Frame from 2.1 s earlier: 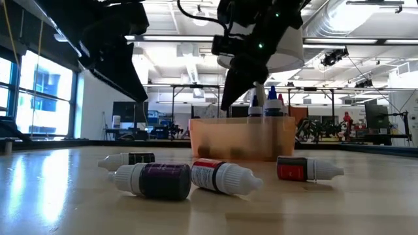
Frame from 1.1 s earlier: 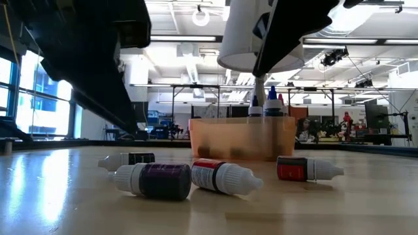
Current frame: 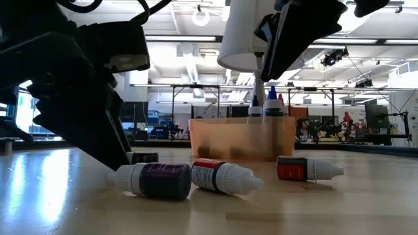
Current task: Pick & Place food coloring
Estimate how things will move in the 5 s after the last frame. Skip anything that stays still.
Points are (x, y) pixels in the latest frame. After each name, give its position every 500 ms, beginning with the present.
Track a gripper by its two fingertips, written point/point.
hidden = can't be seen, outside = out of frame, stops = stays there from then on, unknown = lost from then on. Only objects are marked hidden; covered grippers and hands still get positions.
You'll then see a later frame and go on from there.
black-label food coloring bottle: (130, 161) (143, 150) (198, 98) (217, 107) hidden hidden hidden hidden hidden hidden hidden
red-label food coloring bottle: (309, 169) (309, 169) (309, 169) (309, 169) (309, 169) (309, 169) (309, 169) (305, 169) (267, 133) (208, 73) (220, 110)
robot's left gripper: (132, 170)/(128, 174) (141, 167)/(140, 168) (197, 102)/(200, 102) (221, 103)/(223, 103) (220, 122)/(224, 122) (216, 94)/(221, 93) (200, 22)/(203, 16) outside outside outside (133, 29)/(134, 24)
robot's right gripper: (272, 77)/(264, 78) (276, 79)/(268, 81) (301, 95)/(292, 98) (291, 108)/(283, 113) (303, 115)/(291, 117) (310, 144)/(295, 146) (307, 142)/(291, 144) (297, 176)/(284, 174) (296, 184)/(289, 181) (202, 77)/(206, 76) (213, 111)/(216, 108)

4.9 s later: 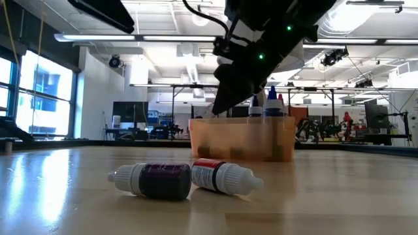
purple-label food coloring bottle: (152, 181) (152, 181) (152, 181) (162, 180) (173, 180) (184, 179) (209, 136) (235, 92) (240, 84) (227, 108) hidden
red-and-white-label food coloring bottle: (225, 177) (225, 177) (225, 177) (227, 177) (228, 176) (229, 176) (256, 178) (283, 181) (297, 182) stops
robot's left gripper: (133, 28)/(133, 21) (125, 43)/(124, 34) (133, 94)/(121, 87) (155, 158)/(134, 155) (177, 164)/(160, 162) (181, 182)/(166, 186) (196, 192)/(190, 197) (250, 103)/(258, 102) (251, 95)/(257, 94) (228, 114)/(235, 113) (227, 86)/(239, 78)
robot's right gripper: (213, 111)/(217, 110) (209, 74)/(212, 73) outside (258, 7)/(254, 14) (265, 19)/(261, 25) (281, 30)/(274, 37) (294, 24)/(285, 32) (317, 7)/(306, 20) (351, 107)/(319, 102) (299, 115)/(269, 116) (308, 130)/(283, 127)

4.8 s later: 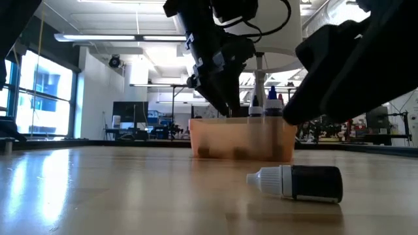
red-and-white-label food coloring bottle: (297, 183) (304, 183) (262, 122) (229, 73) hidden hidden hidden hidden hidden hidden hidden
robot's left gripper: (227, 115)/(238, 113) (217, 44)/(228, 32) (151, 26)/(161, 7) (119, 86)/(131, 73) (129, 88)/(141, 76) (92, 55)/(99, 50) (86, 55)/(87, 43) (110, 62)/(102, 47) (113, 89)/(111, 81) stops
robot's right gripper: (318, 110)/(284, 114) (296, 209)/(277, 187) outside/(288, 234) (219, 79)/(221, 75) (214, 110)/(218, 106) (267, 22)/(265, 23) (336, 42)/(331, 45) (374, 13)/(360, 20) (373, 24)/(359, 31) stops

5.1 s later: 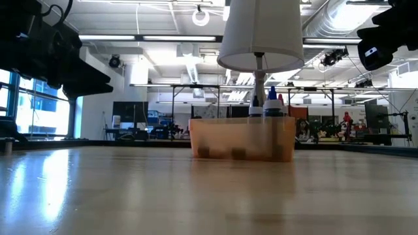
robot's right gripper: (373, 21)/(360, 32) (373, 21)/(360, 32) (381, 12)/(363, 22) (384, 25)/(365, 34) stops

